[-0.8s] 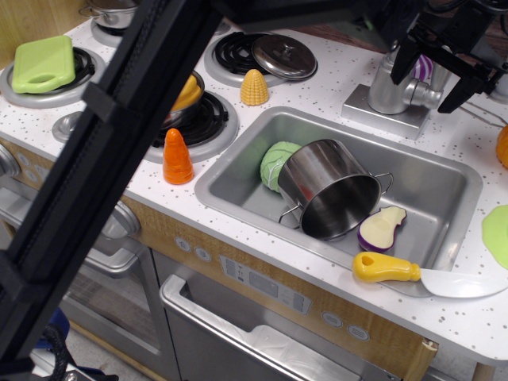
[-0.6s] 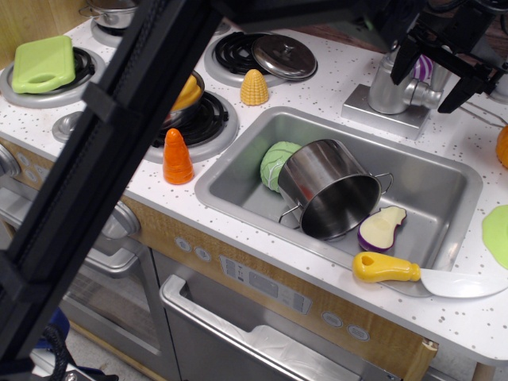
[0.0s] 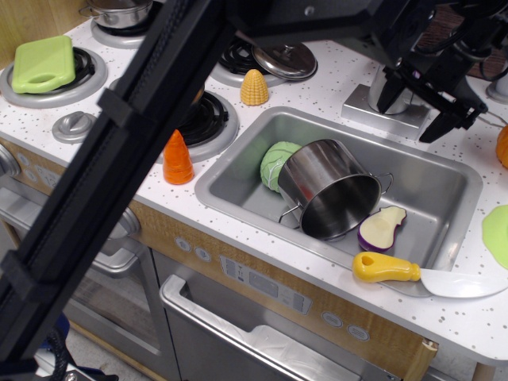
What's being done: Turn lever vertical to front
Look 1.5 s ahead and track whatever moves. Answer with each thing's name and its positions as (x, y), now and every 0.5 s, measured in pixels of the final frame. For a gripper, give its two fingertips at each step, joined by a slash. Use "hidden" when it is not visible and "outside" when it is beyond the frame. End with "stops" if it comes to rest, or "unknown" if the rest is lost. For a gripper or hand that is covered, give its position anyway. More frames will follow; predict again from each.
black gripper: (382, 111)/(423, 141) (399, 75)/(441, 104) (411, 55)/(452, 81) (418, 47)/(457, 71)

